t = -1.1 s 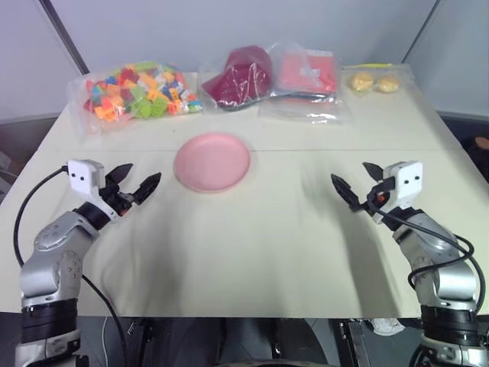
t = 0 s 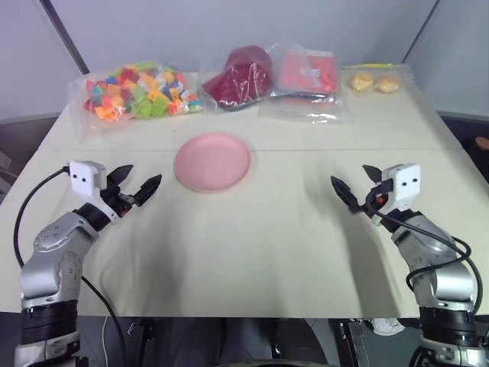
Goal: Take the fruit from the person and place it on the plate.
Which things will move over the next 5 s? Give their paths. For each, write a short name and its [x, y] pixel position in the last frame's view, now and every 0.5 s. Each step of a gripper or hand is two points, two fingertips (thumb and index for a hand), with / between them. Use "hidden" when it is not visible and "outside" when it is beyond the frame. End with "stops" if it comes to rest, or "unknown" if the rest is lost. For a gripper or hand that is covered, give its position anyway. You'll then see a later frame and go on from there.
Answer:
orange fruit: hidden hidden hidden [188, 117] [187, 116] [186, 114] [186, 113] [189, 121] [204, 132] [223, 140] [227, 142]
left gripper: [134, 164]/[162, 174] [133, 164]/[162, 174] [133, 163]/[161, 173] [133, 162]/[161, 172] [132, 163]/[160, 174] [125, 102]/[157, 116] [159, 108]/[186, 119] [175, 114]/[199, 124] [188, 124]/[211, 136] [199, 128]/[222, 142] [194, 125]/[217, 138]
right gripper: [331, 176]/[362, 165] [331, 176]/[362, 165] [331, 176]/[363, 166] [331, 177]/[363, 166] [303, 209]/[322, 183] [297, 196]/[319, 173] [298, 196]/[322, 174] [298, 197]/[323, 176] [299, 198]/[324, 177] stops
human hand: outside outside outside [185, 103]/[194, 115] [183, 101]/[193, 113] [181, 98]/[193, 111] [180, 97]/[193, 111] [211, 104]/[224, 118] [264, 112]/[273, 123] outside outside

